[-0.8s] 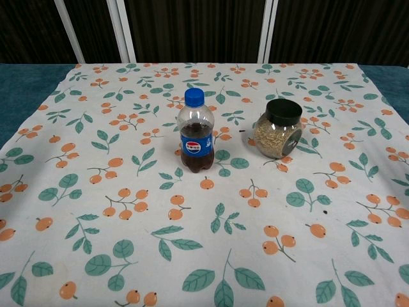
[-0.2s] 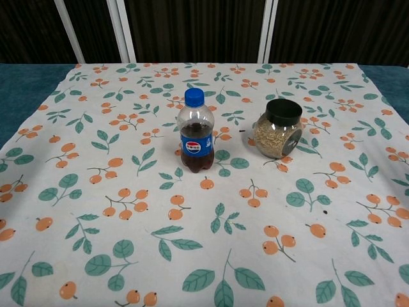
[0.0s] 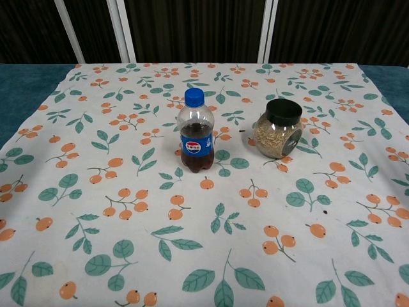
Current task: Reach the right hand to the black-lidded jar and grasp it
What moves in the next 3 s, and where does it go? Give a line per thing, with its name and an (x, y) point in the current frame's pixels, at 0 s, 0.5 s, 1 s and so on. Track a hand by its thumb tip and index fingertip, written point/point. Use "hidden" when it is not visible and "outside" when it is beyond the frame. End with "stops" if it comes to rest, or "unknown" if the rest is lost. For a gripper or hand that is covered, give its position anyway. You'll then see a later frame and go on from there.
black-lidded jar of grains: (278, 129) (278, 129) (278, 129) (278, 129) (277, 130) (281, 136) (284, 141)
right robot hand: outside outside (352, 121)/(339, 66) (314, 127)/(299, 76) (278, 136)/(264, 90) (269, 145)/(254, 106) (272, 150)/(254, 118)

